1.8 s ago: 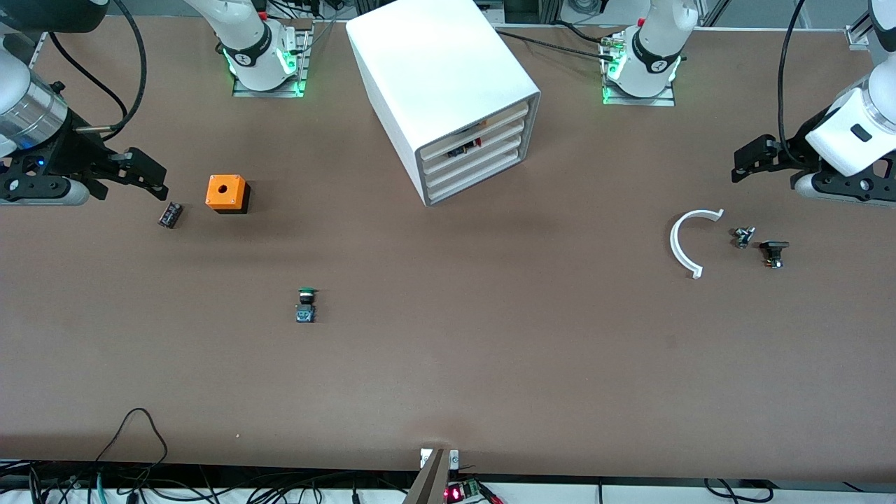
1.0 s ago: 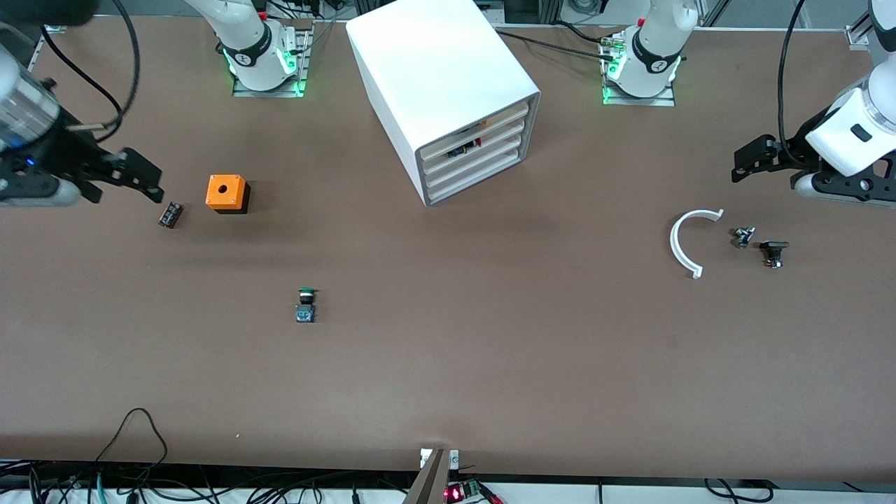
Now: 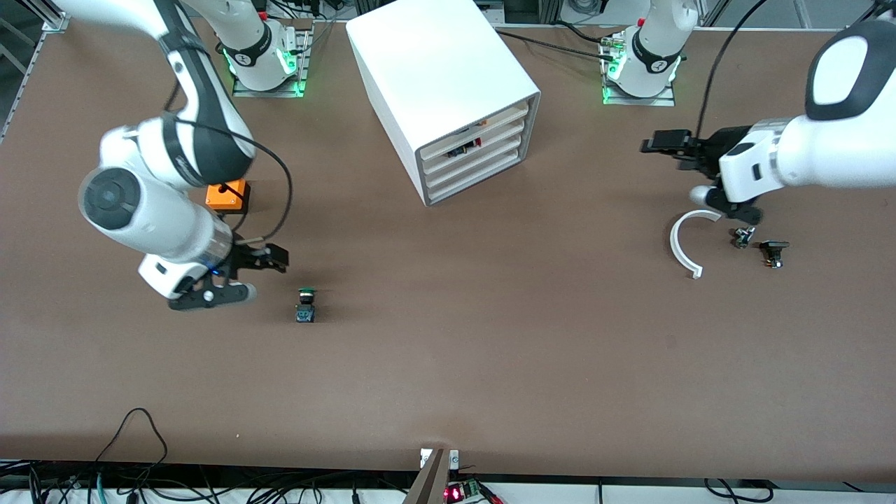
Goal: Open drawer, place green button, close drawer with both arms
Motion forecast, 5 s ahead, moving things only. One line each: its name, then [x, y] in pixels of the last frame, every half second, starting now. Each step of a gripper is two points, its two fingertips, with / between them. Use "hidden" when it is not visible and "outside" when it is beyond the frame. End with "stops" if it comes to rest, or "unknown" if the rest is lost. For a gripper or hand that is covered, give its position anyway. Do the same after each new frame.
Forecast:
green push button: [305, 305] [305, 305] [305, 305] [305, 305] [305, 305] [300, 307] [306, 292] [324, 264] [372, 240] [432, 217] [482, 210]
white drawer: [459, 150] [459, 150] [459, 150] [459, 150] [459, 150] [459, 150] [459, 150] [459, 150] [466, 159] [479, 177] [486, 187]
robot's left gripper: [640, 146]/[673, 163] [565, 148]/[580, 173] [523, 164]/[529, 187] [505, 161]/[508, 180] [490, 152]/[491, 169] [490, 153]/[491, 168] [484, 151]/[484, 160] [482, 154]/[482, 158] [492, 173]/[492, 176] [505, 200]/[505, 203] [511, 210]/[511, 215]
robot's right gripper: [238, 276]/[282, 269] [269, 298]/[309, 292] [285, 312]/[321, 307] [293, 314]/[320, 311] [299, 315]/[315, 313] [287, 324]/[304, 322] [291, 306]/[309, 306] [310, 276]/[329, 279] [354, 250]/[372, 257] [421, 219]/[436, 230] [472, 211]/[483, 224]

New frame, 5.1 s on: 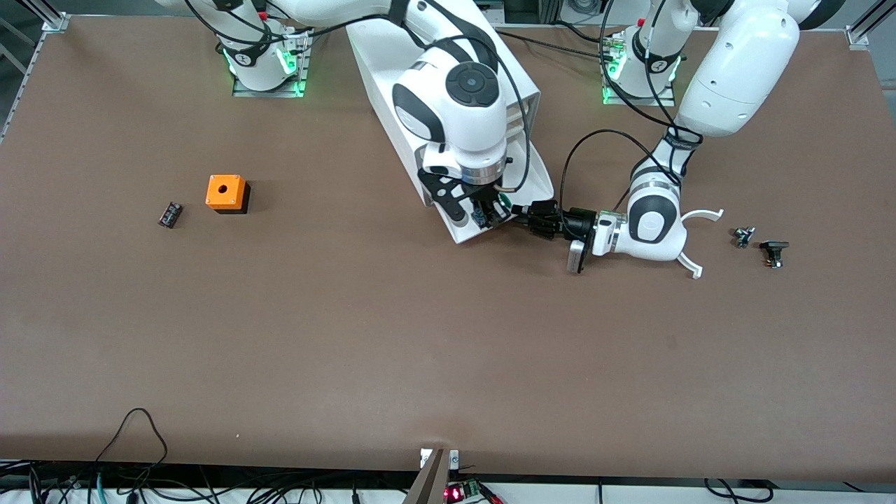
green push button: [494, 210] [500, 213] [504, 212] [503, 210] [503, 211] [503, 211] [503, 211] [503, 211] [500, 209] [485, 184] [475, 167]
white drawer: [487, 189] [487, 189] [487, 189] [487, 189] [487, 189] [487, 189] [487, 189] [487, 189] [485, 186] [471, 166] [462, 153]
robot's left gripper: [511, 210]/[512, 217] [523, 210]/[525, 225] [578, 230]/[588, 244] [625, 244]/[652, 254] [667, 256]/[705, 257] [650, 268]/[689, 259] [557, 271]/[591, 253] [507, 257]/[538, 241] [491, 234]/[523, 221] [475, 210]/[508, 199] [460, 188]/[493, 178]
robot's right gripper: [478, 212]/[489, 225] [486, 214]/[496, 227] [492, 212]/[501, 224] [489, 204]/[505, 224] [468, 220]/[495, 247] [422, 248]/[457, 272] [345, 269]/[388, 286] [253, 279]/[300, 287] [177, 259]/[229, 259] [140, 212]/[194, 212] [123, 189]/[177, 191]

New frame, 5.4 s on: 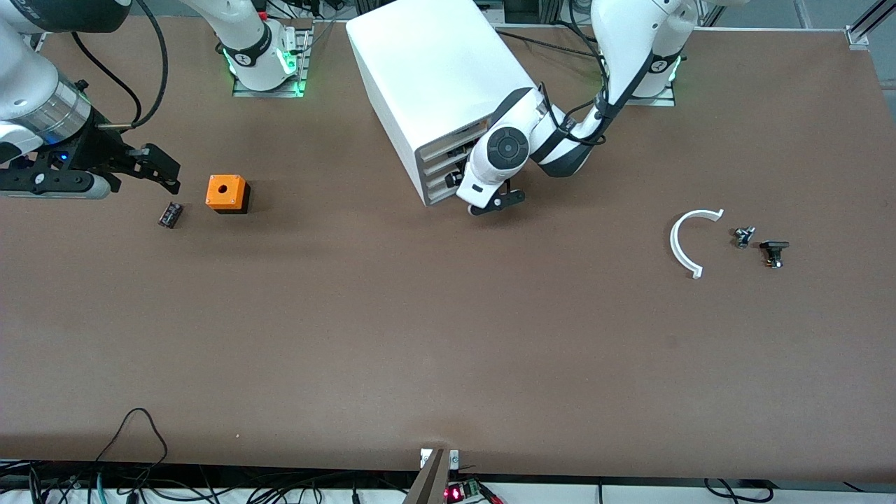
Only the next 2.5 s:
robot's left gripper: [456, 181]/[489, 171] [489, 220]/[525, 213] [586, 263]/[631, 266] [665, 234]/[719, 239] [758, 177]/[817, 179] [746, 170]/[802, 176]

